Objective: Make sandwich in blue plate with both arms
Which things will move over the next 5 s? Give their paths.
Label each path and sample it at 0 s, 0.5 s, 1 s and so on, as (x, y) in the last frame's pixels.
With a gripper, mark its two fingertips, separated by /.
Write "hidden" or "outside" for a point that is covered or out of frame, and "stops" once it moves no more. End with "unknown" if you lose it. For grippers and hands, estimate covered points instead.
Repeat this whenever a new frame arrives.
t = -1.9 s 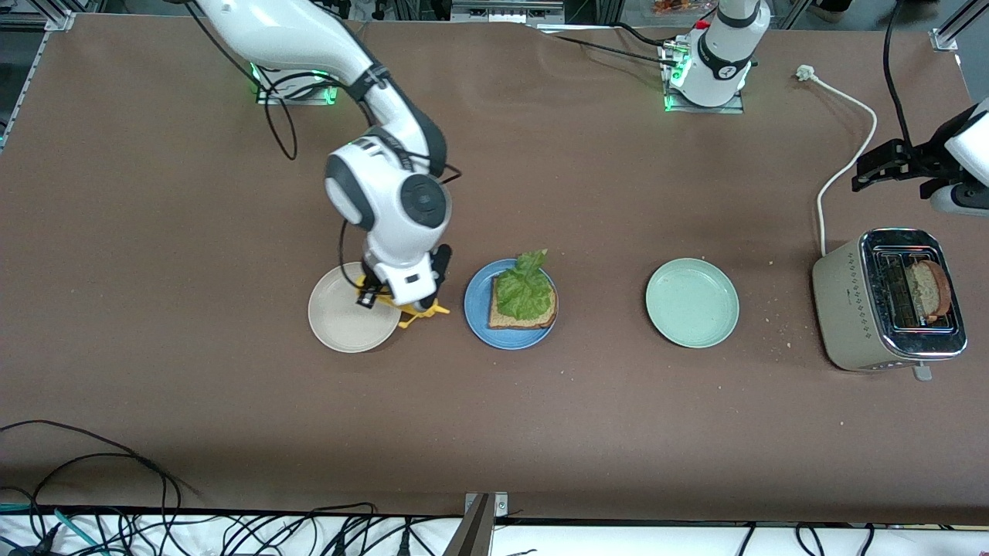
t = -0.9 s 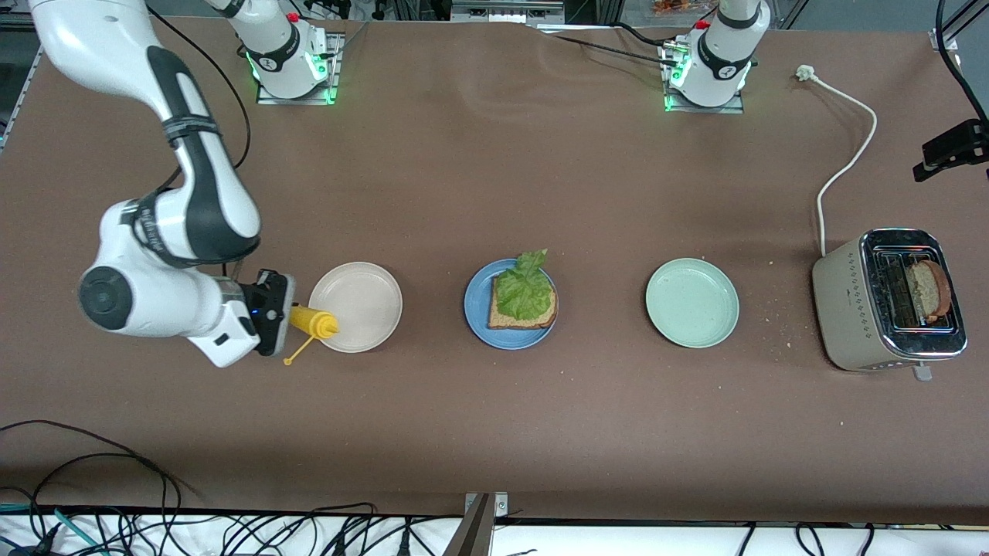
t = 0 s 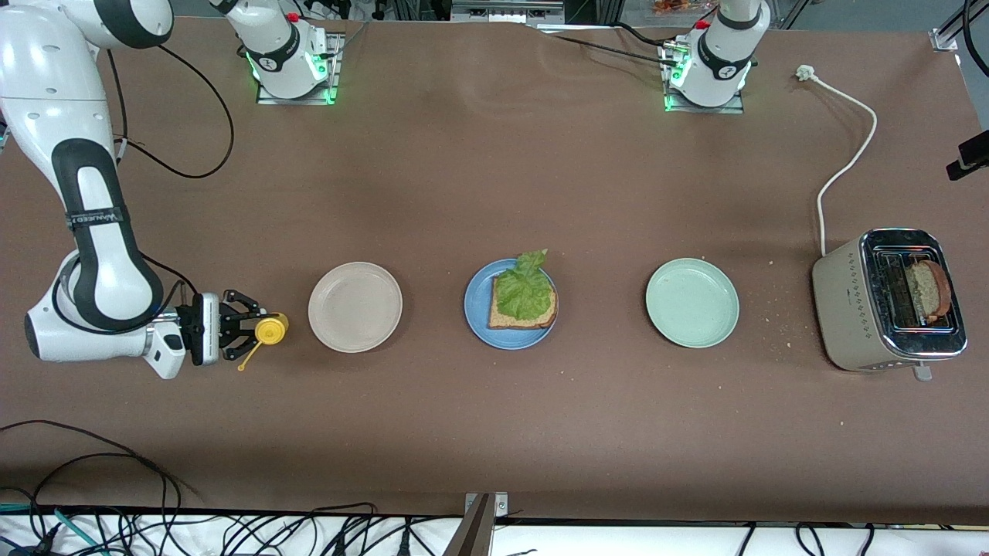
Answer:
slice of toast: (927, 290) (927, 290) (927, 290) (927, 290) (927, 290) (939, 276) (946, 239) (833, 244) (688, 270) (559, 303) (515, 296)
robot's left gripper: (953, 173)/outside (976, 207)/outside (984, 258)/outside (929, 288)/(976, 289) (925, 292)/(951, 292) (941, 282)/(947, 282) (985, 226)/outside (878, 225)/(881, 226) (708, 273)/(709, 274) (568, 307)/(570, 306) (531, 292)/(533, 292)
robot's right gripper: (275, 328)/(275, 316) (287, 327)/(287, 316) (291, 326)/(291, 316) (294, 334)/(294, 305) (285, 342)/(285, 301) (260, 347)/(261, 307) (237, 357)/(238, 315) (196, 356)/(203, 312) (153, 336)/(176, 294) (129, 306)/(169, 277) (119, 273)/(173, 257)

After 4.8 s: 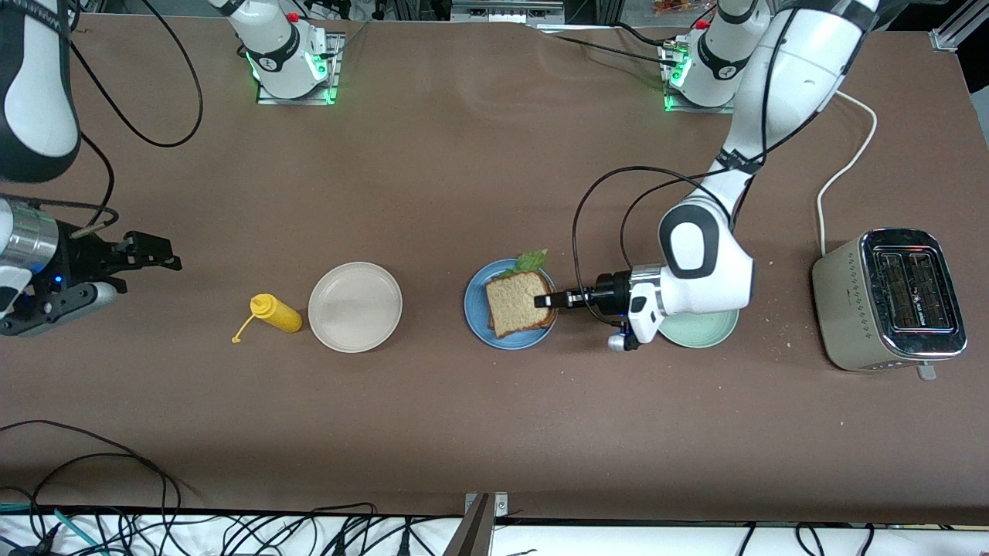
robot's left gripper: (535, 302)/(537, 302) (523, 285)/(530, 284) (531, 289)/(553, 288) (569, 296)/(601, 294) (653, 316)/(694, 315) (799, 293)/(852, 289) (868, 231)/(932, 228) (871, 191)/(936, 189) (855, 185)/(919, 186) (855, 186)/(919, 187) (854, 177)/(918, 178)
robot's right gripper: (126, 287)/(176, 266) (135, 253)/(189, 243) (114, 239)/(170, 232) (105, 238)/(161, 232) (80, 235)/(138, 232) (88, 237)/(146, 233) (109, 237)/(168, 235) (91, 237)/(153, 237) (89, 239)/(152, 240) (101, 252)/(162, 251) (110, 248)/(168, 246)

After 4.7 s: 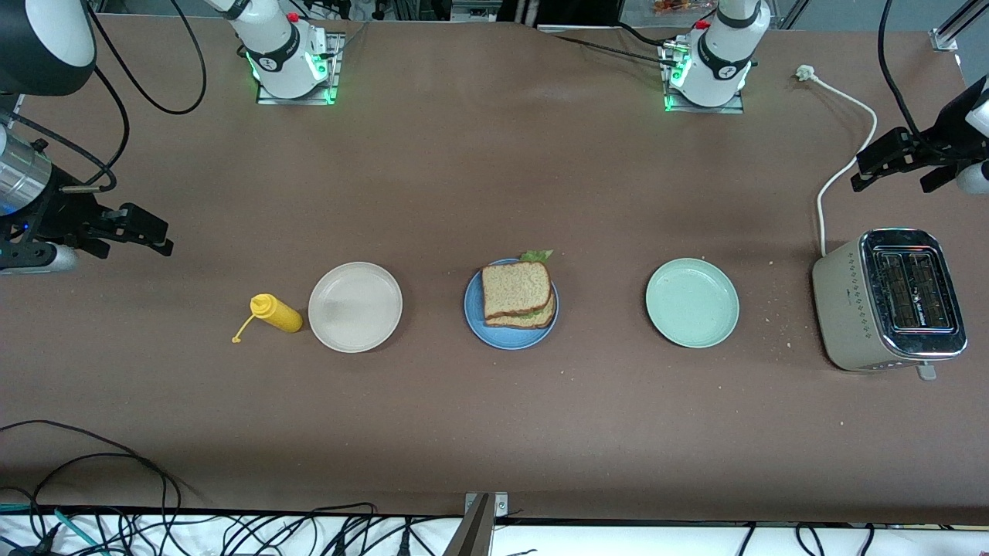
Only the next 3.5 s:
robot's right gripper: (107, 252)/(166, 250) (113, 244)/(170, 242) (103, 242)/(161, 241) (98, 242)/(156, 241) (95, 239)/(154, 238) stops

